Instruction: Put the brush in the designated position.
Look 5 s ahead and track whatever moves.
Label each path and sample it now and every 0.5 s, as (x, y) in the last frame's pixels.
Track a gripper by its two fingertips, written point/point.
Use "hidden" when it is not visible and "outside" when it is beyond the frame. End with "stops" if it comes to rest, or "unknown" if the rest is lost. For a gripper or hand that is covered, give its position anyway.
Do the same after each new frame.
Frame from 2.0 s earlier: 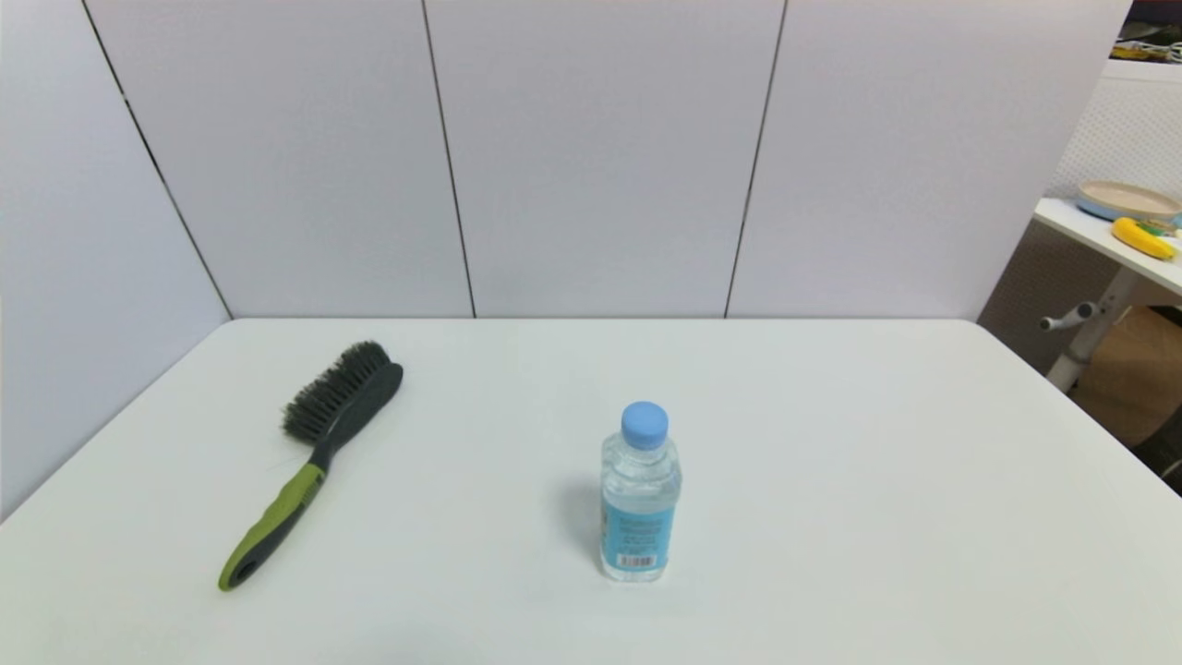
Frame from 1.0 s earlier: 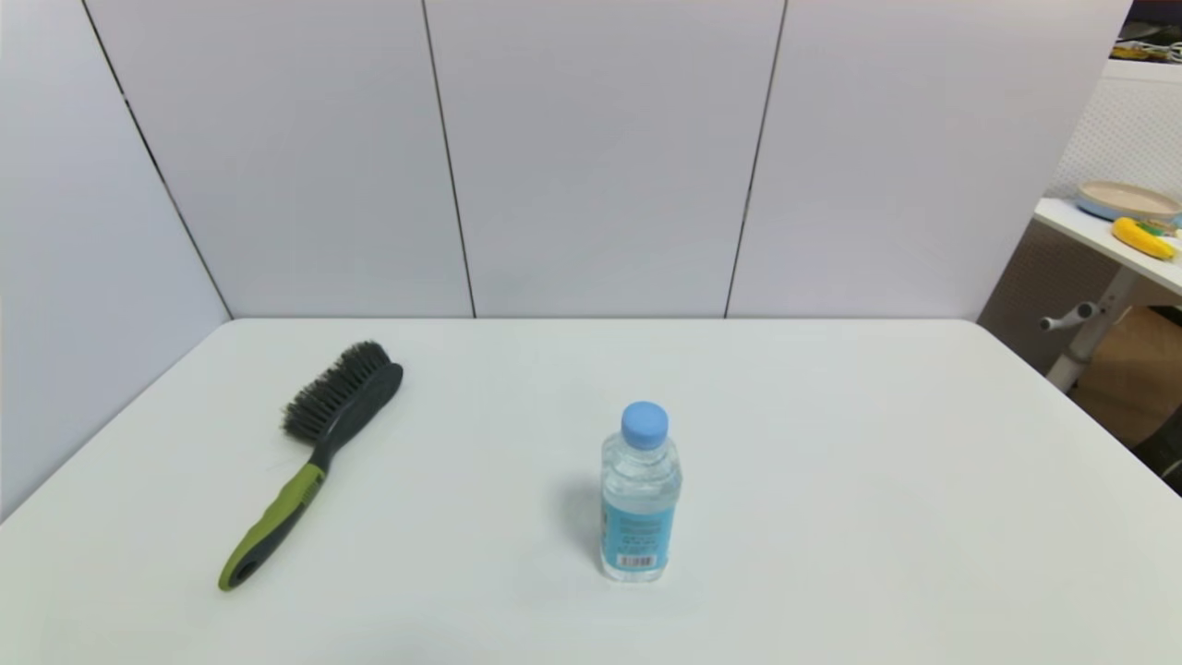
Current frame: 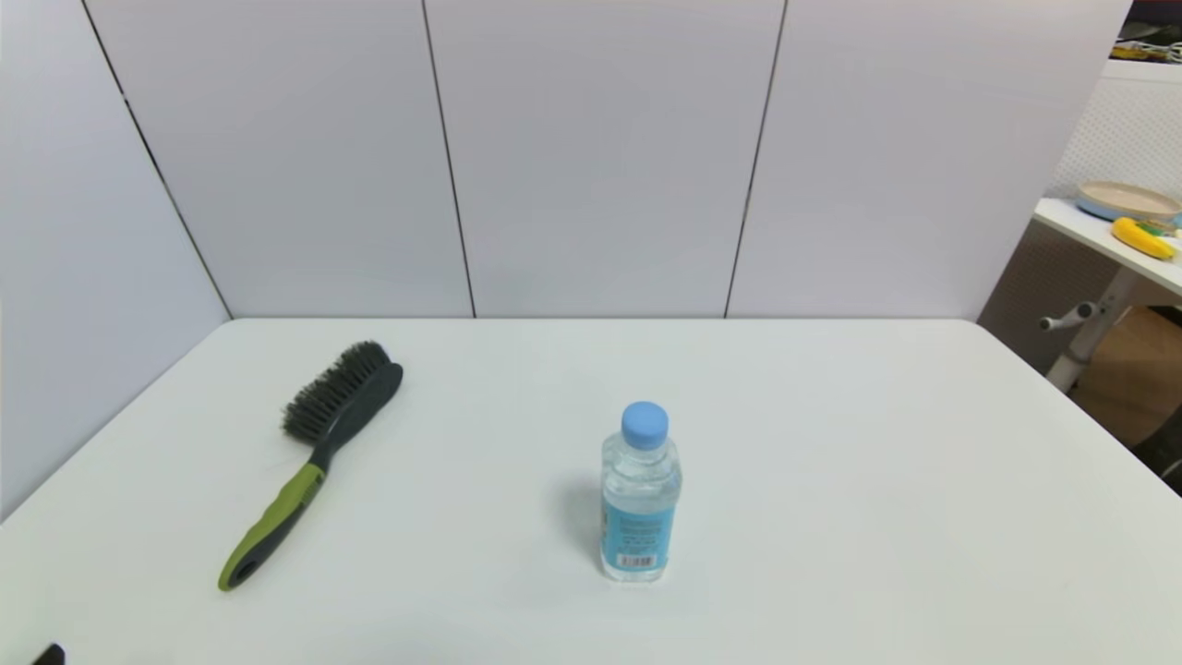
robot's left gripper: outside/(58, 642) outside/(28, 296) (142, 260)/(262, 291) (241, 363)/(333, 393) (251, 424)/(335, 437) (227, 443)/(308, 458) (228, 444)/(307, 470) (251, 442)/(336, 456) (246, 453)/(334, 464) (254, 453)/(341, 463) (272, 455)/(359, 460)

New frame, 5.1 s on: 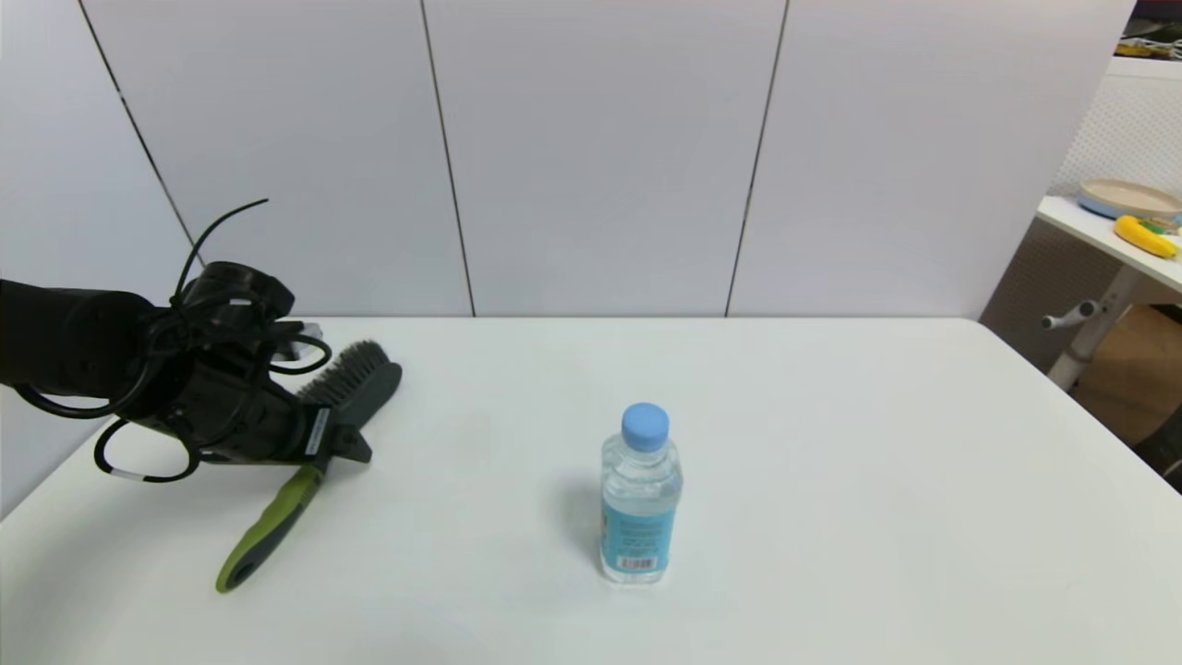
robot's left gripper: (274, 453)/(361, 458) (276, 451)/(361, 458) (273, 455)/(358, 462) (297, 466)/(332, 469) (314, 458)/(328, 460) (293, 441)/(295, 441) (273, 416)/(275, 416) (250, 422)/(298, 431) (250, 439)/(317, 462) (266, 450)/(334, 480) (271, 453)/(342, 483)

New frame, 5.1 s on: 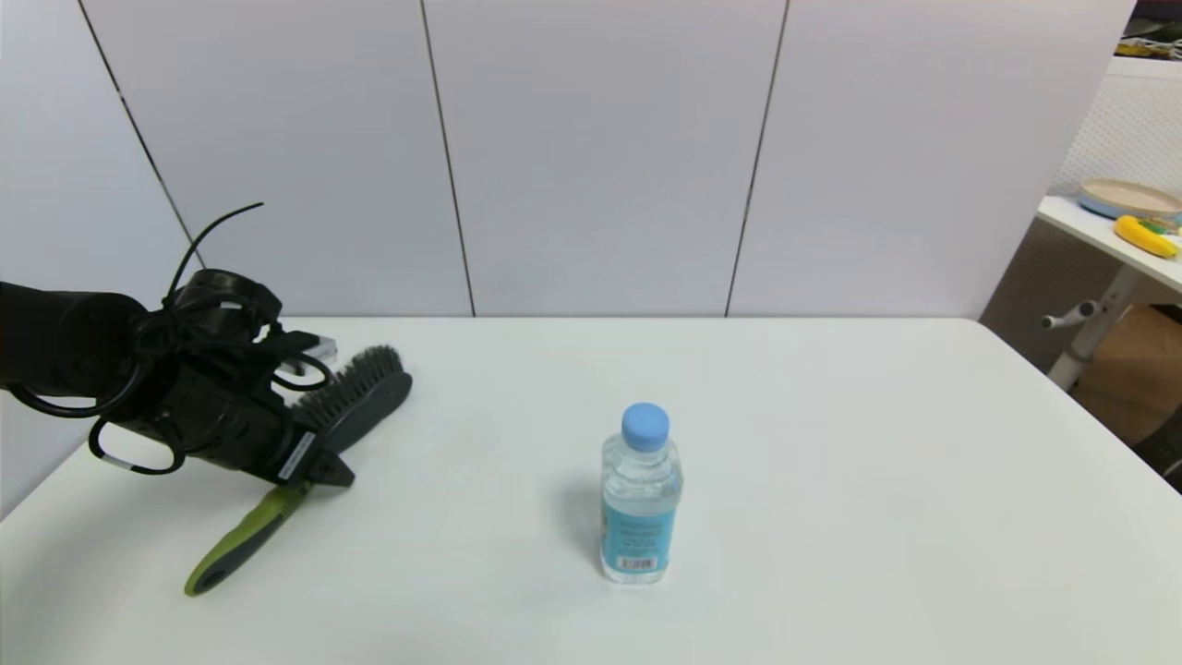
black brush with green handle: (312, 456) (312, 456) (299, 450) (284, 444) (278, 433) (325, 397) (378, 367) (467, 381) (540, 395) (560, 396) (576, 401)
robot's left gripper: (273, 451)/(343, 482) (287, 459)/(332, 478) (301, 475)/(311, 479) (291, 474)/(302, 478) (266, 442)/(277, 447) (279, 388)/(288, 395) (362, 381)/(370, 390) (452, 397)/(458, 408) (508, 419)/(511, 430) (535, 408)/(539, 418) (551, 416)/(555, 426)

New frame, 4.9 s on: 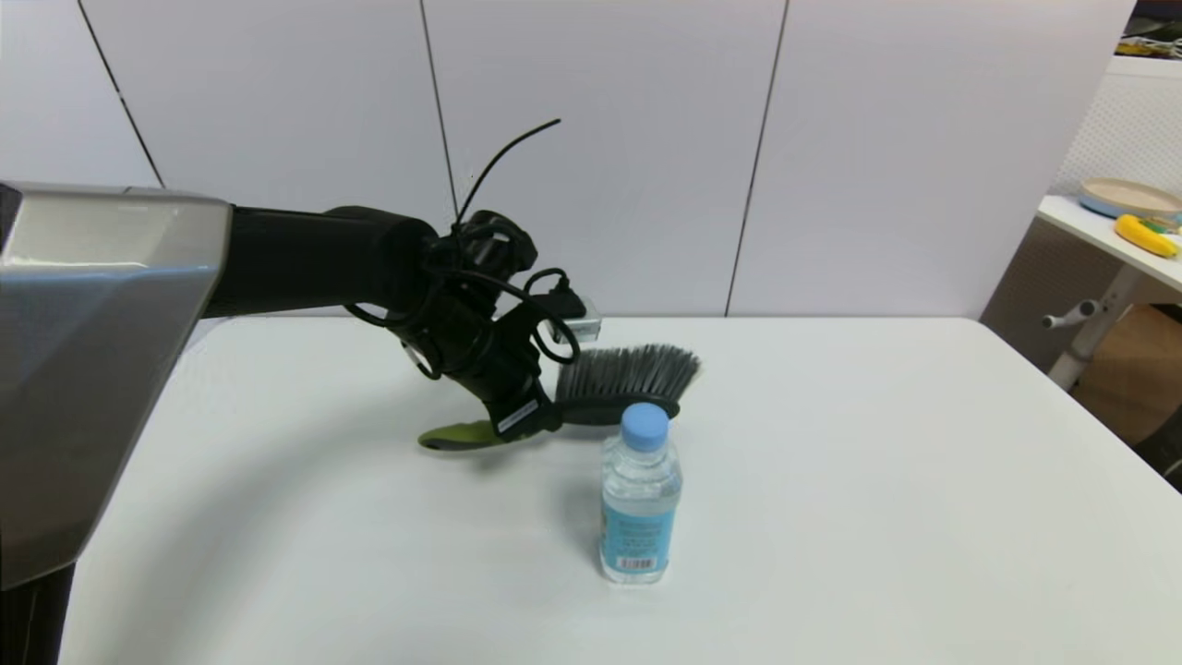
black brush with green handle: (574, 397) (579, 411) (582, 425) stops
robot's left gripper: (548, 413)/(551, 423) (555, 425)/(559, 434) (551, 410)/(566, 451) (507, 308)/(534, 374) (129, 81)/(214, 197) outside outside/(83, 663) outside outside stops

